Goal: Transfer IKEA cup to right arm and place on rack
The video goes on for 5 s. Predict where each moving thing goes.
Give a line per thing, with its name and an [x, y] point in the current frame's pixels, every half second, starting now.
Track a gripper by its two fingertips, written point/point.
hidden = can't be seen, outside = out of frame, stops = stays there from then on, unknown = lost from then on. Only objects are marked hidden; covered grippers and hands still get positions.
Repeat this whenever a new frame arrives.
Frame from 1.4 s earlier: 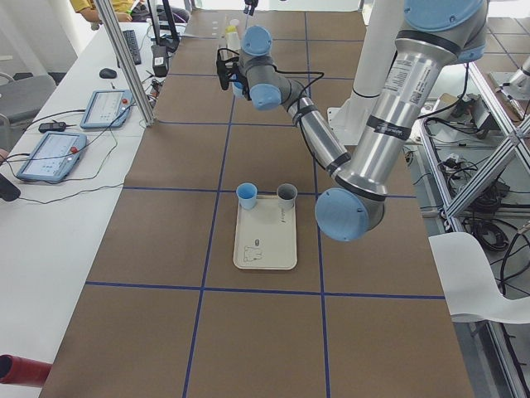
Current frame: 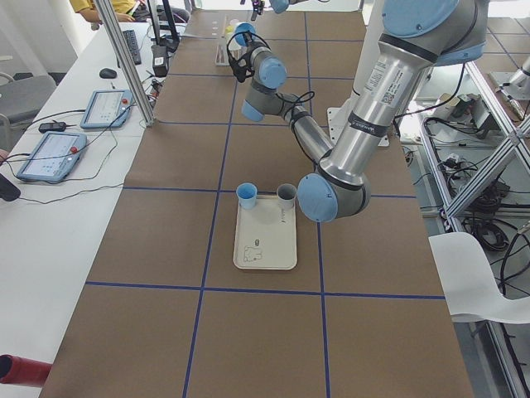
light blue cup: [244, 34] [253, 32] [261, 30] [265, 28] [267, 27] [268, 25] [269, 24] [270, 22] [269, 21] [261, 21] [240, 18]
robot's left gripper: [249, 43]/[248, 43] [256, 44]/[256, 43] [266, 40]/[265, 40] [271, 36]/[271, 36] [272, 34]/[272, 33] [273, 34]/[273, 34] [275, 34]/[274, 33] [275, 32]/[275, 31] [278, 37]/[272, 27] [276, 42]/[268, 29] [266, 51]/[260, 37]
robot's right gripper: [243, 7]/[253, 22] [251, 6]/[261, 25] [256, 7]/[266, 27] [258, 9]/[268, 29] [259, 11]/[269, 31] [260, 12]/[271, 32] [261, 13]/[271, 32] [262, 15]/[270, 30] [263, 13]/[270, 28] [256, 12]/[263, 26] [240, 13]/[245, 25]

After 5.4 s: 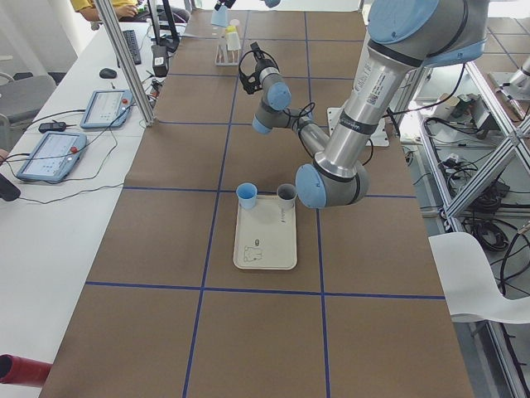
light blue cup: [219, 16] [216, 16] [213, 18] [213, 22] [213, 25] [214, 28] [214, 34] [215, 41] stops
robot's left gripper: [260, 59]/[254, 44] [255, 60]/[248, 46] [252, 60]/[246, 47] [252, 61]/[246, 47] [252, 61]/[246, 47] [252, 62]/[247, 47] [251, 66]/[247, 51] [243, 101]/[242, 85] [235, 133]/[236, 118] [243, 173]/[243, 159] [274, 204]/[274, 189]
robot's right gripper: [218, 13]/[223, 17] [209, 14]/[213, 12] [210, 19]/[213, 15] [209, 22]/[213, 19] [209, 25]/[213, 21] [209, 29]/[213, 25] [209, 32]/[214, 27] [206, 28]/[212, 24] [208, 25]/[213, 22] [215, 24]/[219, 21] [216, 22]/[219, 19]

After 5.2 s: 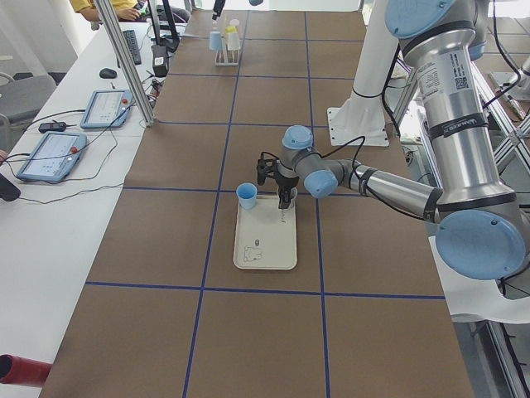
grey cup: [287, 197] [287, 197] [287, 197] [287, 197] [277, 188] [266, 177] [255, 155] [241, 104] [240, 79] [242, 58] [245, 42]
robot's left gripper: [281, 207]/[281, 192] [283, 208]/[283, 193] [284, 211]/[284, 196] [286, 213]/[286, 201] [290, 208]/[290, 207] [276, 202]/[276, 202] [255, 162]/[255, 162] [246, 114]/[246, 114] [237, 80]/[237, 80] [239, 59]/[238, 58] [254, 48]/[253, 48]
robot's right gripper: [216, 22]/[219, 19] [217, 22]/[221, 20] [218, 22]/[222, 20] [221, 22]/[224, 20] [222, 22]/[225, 20] [223, 20]/[227, 18] [236, 29]/[241, 31] [258, 49]/[265, 54] [265, 39]/[275, 50] [263, 21]/[275, 39] [262, 18]/[274, 36]

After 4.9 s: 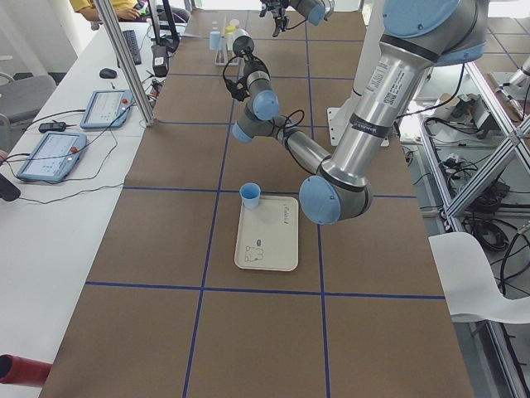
grey cup: [243, 43] [253, 37] [261, 33] [264, 31] [267, 29] [268, 29] [268, 28] [265, 28] [242, 27] [217, 26] [211, 17]
robot's left gripper: [250, 49]/[250, 49] [262, 42]/[262, 41] [267, 39]/[267, 38] [271, 37]/[271, 37] [273, 35]/[273, 35] [274, 34]/[274, 34] [277, 36]/[272, 31] [279, 42]/[268, 27] [267, 48]/[257, 33] [257, 60]/[248, 43] [252, 66]/[243, 49]
robot's right gripper: [262, 18]/[274, 37] [262, 18]/[274, 36] [262, 18]/[274, 36] [261, 17]/[273, 36] [261, 18]/[273, 36] [262, 21]/[271, 35] [261, 20]/[270, 34] [259, 19]/[268, 32] [244, 21]/[252, 34] [212, 20]/[219, 26] outside

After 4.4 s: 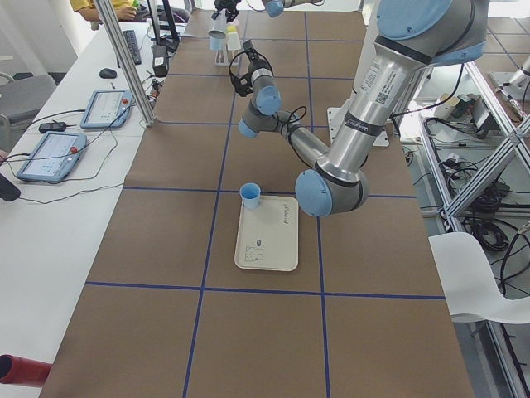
grey cup: [218, 27] [212, 18] [206, 10] [201, 4] [209, 15] [211, 17] [212, 18] [213, 20] [214, 22] [215, 25] [215, 28]
robot's left gripper: [258, 59]/[249, 42] [252, 65]/[244, 49] [246, 68]/[239, 51] stops
robot's right gripper: [215, 21]/[222, 29] [200, 2]/[205, 3] outside [200, 6]/[203, 2] [207, 17]/[209, 13] [209, 20]/[211, 16] [210, 21]/[212, 16] [210, 23]/[211, 18] [212, 24]/[213, 19] [213, 25]/[214, 20] [214, 29]/[215, 23]

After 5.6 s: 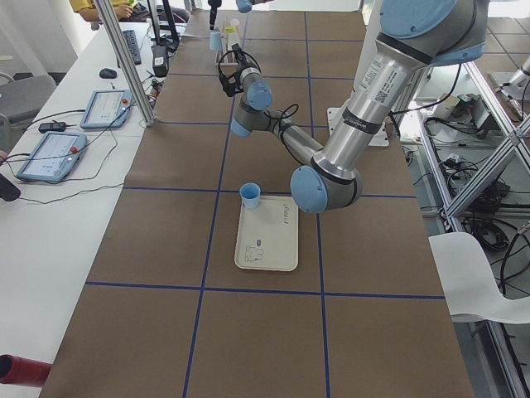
light blue cup: [250, 196] [250, 196] [250, 196] [250, 196] [250, 196] [250, 196] [251, 196] [252, 197] [250, 176] [247, 137] [243, 99]
robot's left gripper: [242, 66]/[235, 48] [228, 84]/[225, 64] [210, 142]/[212, 123] [201, 189]/[205, 172] [222, 211]/[225, 193] [244, 211]/[247, 193] [252, 209]/[255, 198] [255, 205]/[255, 205] [242, 205]/[242, 205] [239, 155]/[239, 154] [250, 105]/[250, 105]
robot's right gripper: [213, 32]/[214, 24] [208, 29]/[209, 21] [212, 24]/[214, 18] [216, 24]/[217, 18] [221, 24]/[222, 19] [225, 24]/[227, 19] [227, 25]/[229, 20] [228, 25]/[230, 20] [228, 25]/[230, 20] [228, 29]/[231, 26] [230, 32]/[236, 31]

